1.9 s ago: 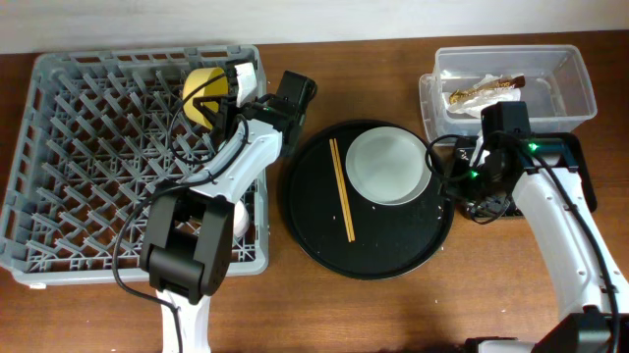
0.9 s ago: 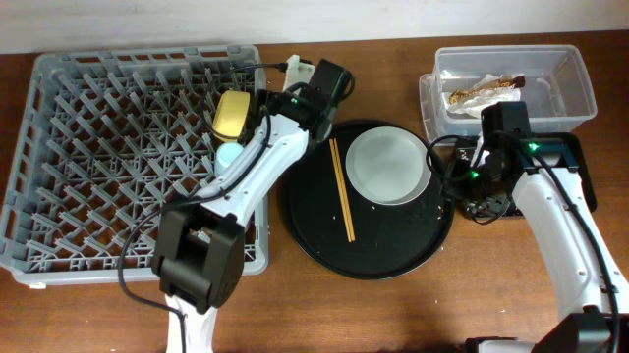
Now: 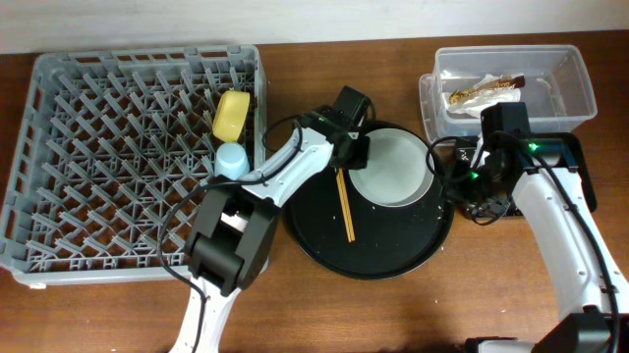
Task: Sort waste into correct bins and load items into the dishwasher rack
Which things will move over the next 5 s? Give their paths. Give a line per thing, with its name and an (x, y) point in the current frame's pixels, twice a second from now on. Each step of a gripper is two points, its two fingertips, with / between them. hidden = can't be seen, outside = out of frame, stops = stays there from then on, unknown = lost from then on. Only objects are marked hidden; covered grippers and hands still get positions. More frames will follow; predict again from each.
pale grey plate: (391, 167) (385, 162) (201, 29) (192, 51) (183, 74) (182, 84) stops
robot's left gripper: (351, 157)/(362, 158) (349, 146)/(349, 146) (177, 43)/(177, 43) (145, 53)/(145, 53) (154, 69)/(180, 67) (301, 125)/(340, 132) (328, 187)/(353, 183) (319, 195)/(346, 195) (323, 189)/(344, 191) stops
robot's right gripper: (442, 193)/(467, 203) (442, 195)/(468, 204) (442, 193)/(467, 202) (442, 192)/(467, 201) (442, 192)/(467, 201) (443, 177)/(484, 191) stops

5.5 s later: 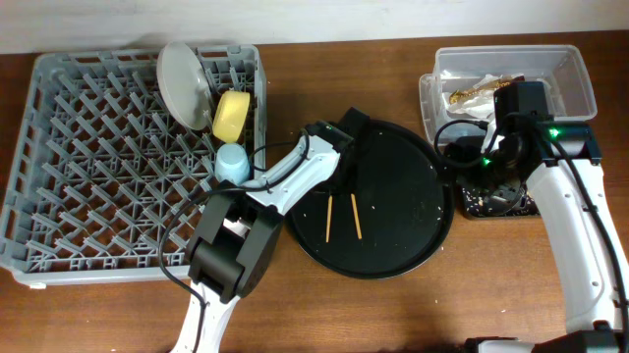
wooden chopstick: (331, 190) (304, 151) (214, 141) (199, 176) (192, 184) stops
wooden chopstick: (352, 187) (352, 187) (352, 187) (352, 187) (352, 187) (352, 187) (351, 187) (340, 173) (285, 122) (218, 149) (188, 166)
robot's left gripper: (333, 191)/(333, 191) (308, 143)/(308, 143) (206, 143)/(206, 143) (176, 150)/(209, 150) (327, 129)/(355, 132) (343, 168)/(364, 169) (350, 179)/(361, 179) (352, 181)/(352, 181) (276, 105)/(276, 105) (193, 153)/(193, 153) (181, 145)/(196, 145)

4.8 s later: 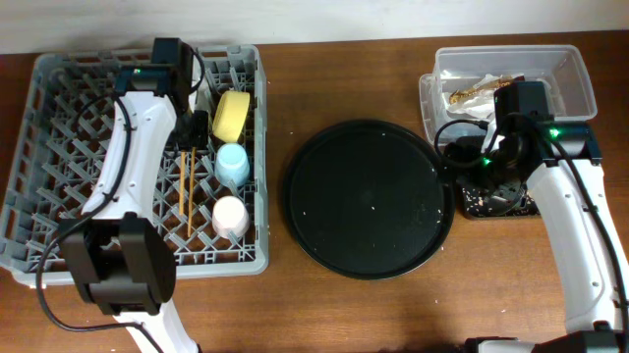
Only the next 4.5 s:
wooden chopstick: (183, 164) (196, 173) (200, 176) stops
robot's left gripper: (185, 147)/(185, 147) (178, 142)/(207, 141) (170, 110)/(229, 108) (172, 110)/(230, 108) (172, 110)/(230, 108) (172, 110)/(230, 108) (159, 125)/(218, 122) (157, 226)/(209, 219) stops
robot's right gripper: (440, 176)/(488, 193) (440, 176)/(488, 193) (440, 176)/(488, 193) (472, 164)/(532, 164) (436, 215)/(486, 209) stops

